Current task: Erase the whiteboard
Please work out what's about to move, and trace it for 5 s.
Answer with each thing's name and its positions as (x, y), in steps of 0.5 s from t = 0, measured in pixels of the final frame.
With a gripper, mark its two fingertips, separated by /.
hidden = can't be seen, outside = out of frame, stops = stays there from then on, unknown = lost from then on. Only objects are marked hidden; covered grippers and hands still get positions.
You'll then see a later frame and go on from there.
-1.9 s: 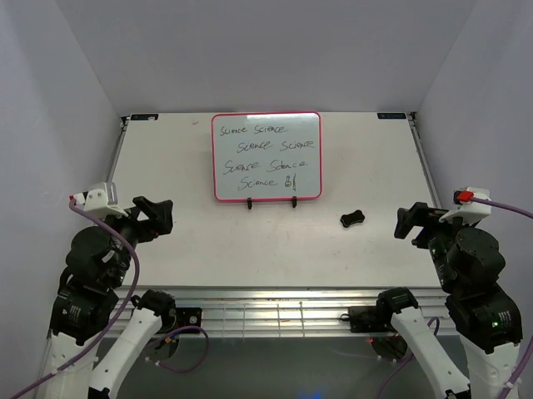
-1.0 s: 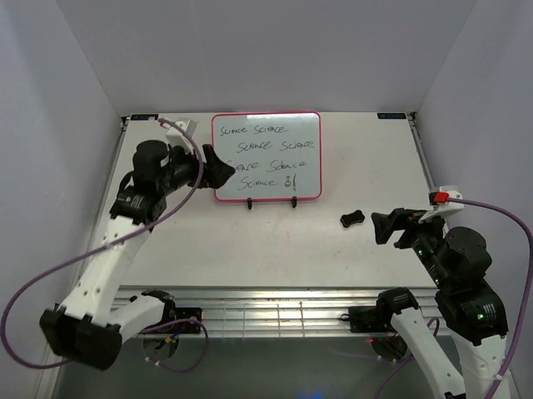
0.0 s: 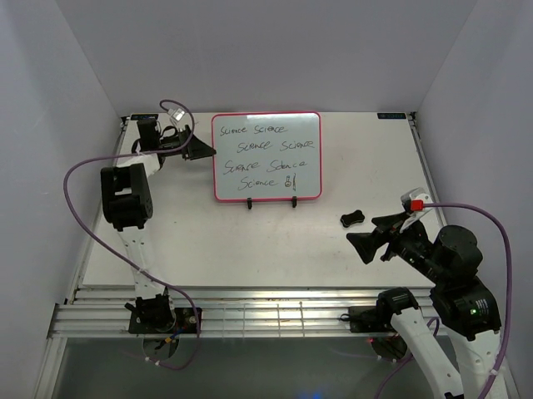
pink-framed whiteboard: (266, 157) (266, 157) (266, 157) (266, 157) (266, 156) (267, 149) (283, 129) (257, 173) (250, 226) (251, 242) (252, 246)
robot's left gripper: (213, 153)/(216, 151) (227, 149)/(228, 148) (228, 147)/(228, 147) (229, 151)/(229, 151) (229, 149)/(229, 149) (228, 140)/(228, 140) (250, 111)/(251, 111) (218, 152)/(219, 152) (216, 208)/(217, 208) (220, 223)/(221, 223) (220, 223)/(221, 224)
robot's right gripper: (348, 232)/(371, 218) (345, 233)/(368, 217) (345, 232)/(367, 216) (345, 232)/(368, 216) (345, 232)/(368, 217) (345, 232)/(368, 217) (347, 214)/(373, 214) (369, 190)/(398, 198) (361, 202)/(384, 219) (353, 210)/(369, 226) (346, 208)/(361, 223)

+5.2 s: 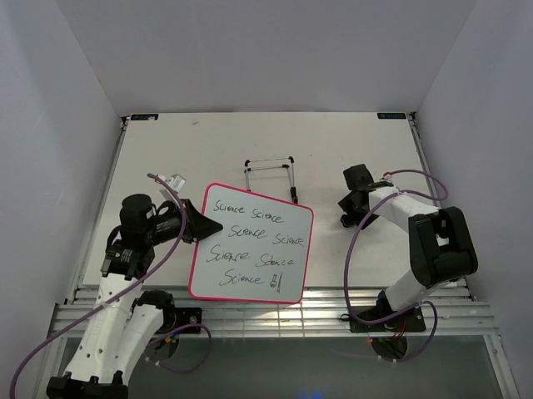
pink-framed whiteboard: (252, 246) (251, 245) (251, 233) (255, 228) (259, 240) (260, 237) (260, 239) (259, 243) (256, 239) (257, 240) (257, 235)
black bone-shaped eraser: (352, 219) (352, 217) (346, 198) (292, 201) (243, 198) (228, 195) (235, 197) (258, 199) (228, 199) (234, 198) (234, 192)
robot's left gripper: (220, 224)/(221, 224) (220, 223)/(221, 223) (222, 203)/(223, 203) (227, 199)/(228, 199) (231, 210)/(232, 210) (232, 209)/(233, 209) (232, 210)/(232, 210) (231, 212)/(232, 211) (229, 208)/(229, 207) stops
robot's right gripper: (347, 210)/(359, 223) (351, 213)/(356, 219) (350, 191)/(356, 195) (290, 203)/(295, 202) (241, 196)/(246, 192) (227, 196)/(231, 191) (234, 197)/(237, 192) (256, 200)/(260, 196) (224, 200)/(228, 196) (235, 195)/(239, 191) (230, 191)/(234, 187)

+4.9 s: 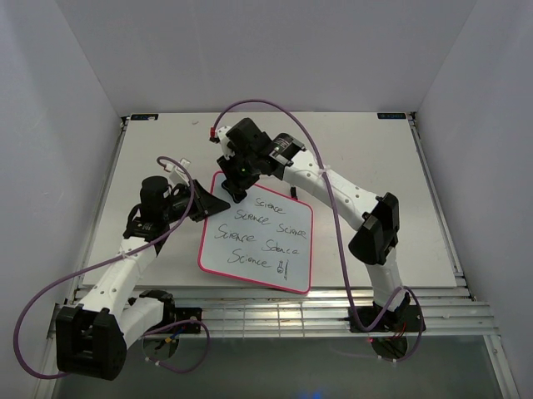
pink-framed whiteboard: (257, 234) (257, 237) (259, 241) (258, 239) (257, 235) (258, 236) (259, 240) (261, 245) (262, 241) (260, 237) (261, 237)
black bone-shaped eraser: (234, 191) (233, 193) (256, 200) (263, 202) (242, 195) (236, 190) (257, 195) (273, 215) (292, 218) (278, 212) (289, 212)
robot's left gripper: (229, 205)/(230, 204) (230, 206)/(231, 206) (231, 210)/(232, 209) (233, 212)/(234, 211) (230, 206)/(231, 205) (229, 207)/(230, 206) (231, 209)/(232, 209) (234, 214)/(235, 214) (232, 211)/(233, 211) stops
robot's right gripper: (230, 190)/(235, 186) (230, 192)/(234, 189) (251, 197)/(255, 194) (275, 209)/(279, 207) (231, 194)/(236, 191) (225, 191)/(230, 188) (256, 192)/(261, 190) (272, 216)/(276, 214) (292, 217)/(296, 216) (277, 211)/(281, 209) (275, 209)/(279, 207)

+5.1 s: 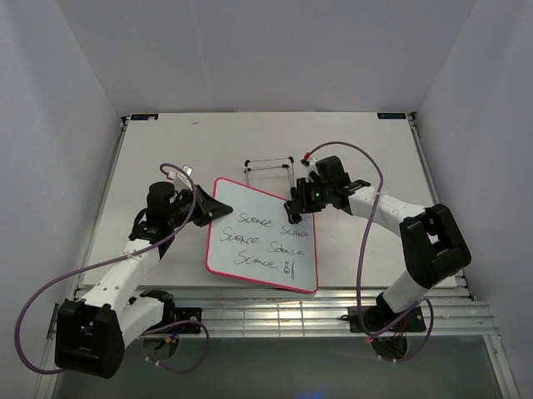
pink-framed whiteboard: (261, 237) (261, 237) (262, 235) (261, 235) (261, 231) (261, 233) (262, 233) (263, 230) (263, 223) (264, 231) (265, 237)
black bone-shaped eraser: (292, 212) (282, 218) (264, 221) (265, 219) (248, 215) (270, 214) (243, 233) (222, 239) (243, 224) (231, 232) (241, 238)
robot's right gripper: (290, 211)/(294, 210) (259, 220)/(263, 218) (271, 219)/(275, 217) (255, 216)/(259, 213) (243, 214)/(247, 211) (278, 210)/(282, 208) (239, 241)/(243, 238) (219, 239)/(223, 235) (242, 221)/(247, 219) (227, 229)/(231, 225) (239, 237)/(244, 234)

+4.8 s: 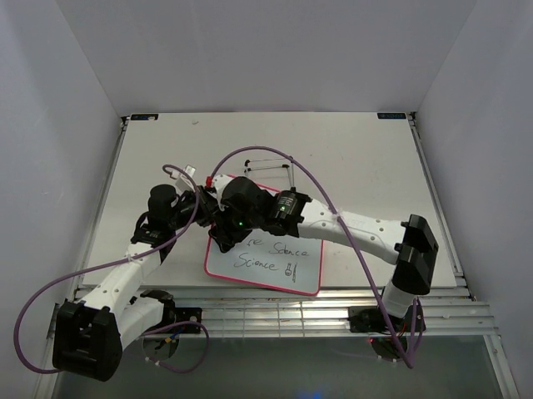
pink-framed whiteboard: (265, 237) (264, 238) (263, 240) (264, 240) (260, 238) (254, 237) (254, 236) (254, 237) (255, 237) (251, 238) (249, 239)
black bone-shaped eraser: (221, 239) (281, 236) (250, 248) (268, 249) (295, 247) (309, 252) (271, 236) (284, 230) (305, 230) (305, 237) (290, 236)
robot's left gripper: (235, 209)/(236, 208) (232, 210)/(233, 210) (229, 213)/(230, 212) (229, 215)/(230, 214) (225, 210)/(226, 210) (221, 209)/(222, 209) stops
robot's right gripper: (220, 237)/(224, 234) (293, 233)/(298, 232) (250, 244)/(254, 242) (254, 249)/(258, 247) (294, 244)/(298, 244) (307, 249)/(311, 250) (269, 234)/(273, 233) (284, 230)/(287, 230) (305, 230)/(309, 231) (302, 235)/(306, 235) (284, 235)/(288, 234)

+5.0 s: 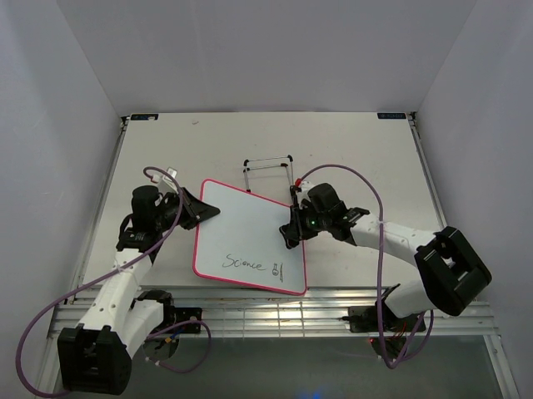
black bone-shaped eraser: (289, 236) (298, 237) (250, 237) (278, 233) (311, 235) (281, 255) (229, 268) (216, 268) (242, 264) (291, 269) (279, 259)
robot's right gripper: (285, 235)/(289, 233) (301, 234)/(306, 234) (252, 233)/(255, 230) (276, 232)/(280, 231) (306, 229)/(310, 230) (287, 256)/(291, 255) (214, 268)/(218, 264) (215, 265)/(220, 262) (235, 261)/(240, 259) (290, 267)/(294, 266) (287, 261)/(292, 260)

